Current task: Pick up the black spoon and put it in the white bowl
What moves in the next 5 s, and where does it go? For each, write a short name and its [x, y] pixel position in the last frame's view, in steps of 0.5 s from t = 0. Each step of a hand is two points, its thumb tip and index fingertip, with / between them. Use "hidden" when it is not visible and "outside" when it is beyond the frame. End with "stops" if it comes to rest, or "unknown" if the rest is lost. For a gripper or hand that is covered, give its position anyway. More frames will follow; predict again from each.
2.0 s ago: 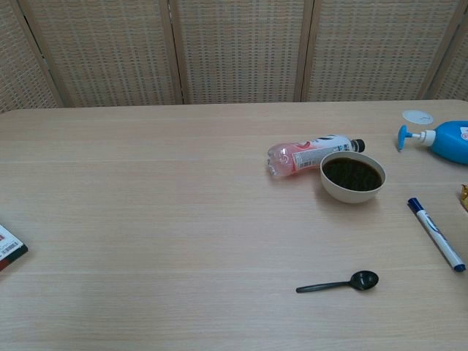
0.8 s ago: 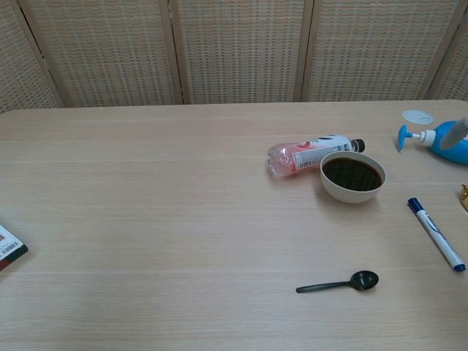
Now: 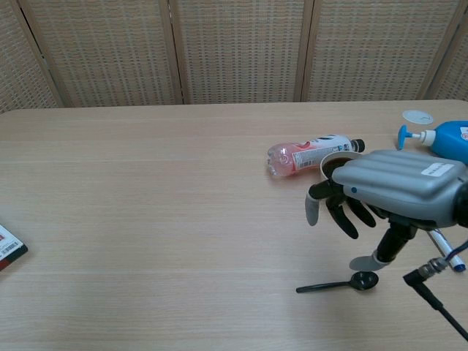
black plastic spoon: [341, 284] [341, 284] [341, 284] [341, 284] [341, 284] [341, 284] [340, 282] [336, 276] [337, 259] [344, 232] [350, 162]
five-fingered robot hand: [350, 265]/[312, 224] [312, 274]/[286, 243] [301, 281]/[287, 265] [306, 288]/[295, 274] [311, 290]/[302, 277] [313, 294]/[306, 282] [312, 295]/[307, 286] [314, 291]/[311, 288] [316, 273]/[314, 273] [316, 238]/[312, 239] [316, 165]/[311, 166]

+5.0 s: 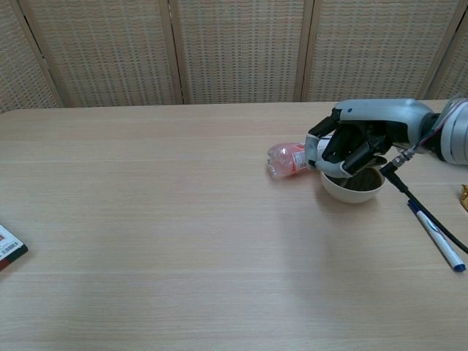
black plastic spoon: [350, 162] [353, 146] [351, 159] [369, 159] [356, 160] [350, 164] [361, 156] [344, 159] [359, 159] [347, 155] [363, 158]
five-fingered robot hand: [316, 165]/[311, 166] [323, 144]/[319, 147] [323, 160]/[320, 159] [342, 162]/[339, 162] [330, 162]/[327, 162] [324, 167]/[321, 166] [336, 159]/[333, 159] [320, 162]/[316, 162] [333, 162]/[331, 163] [323, 159]/[320, 159] [338, 162]/[335, 163]

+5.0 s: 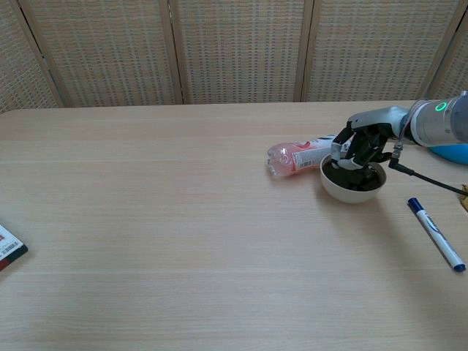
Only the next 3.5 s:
black plastic spoon: [363, 158] [357, 151] [347, 159] [370, 161] [359, 175] [350, 175] stops
five-fingered robot hand: [338, 162]/[335, 163] [333, 155]/[329, 155] [322, 164]/[319, 163] [344, 165]/[341, 165] [361, 176]/[346, 158] [380, 157]/[361, 130] [440, 129]/[418, 99] outside

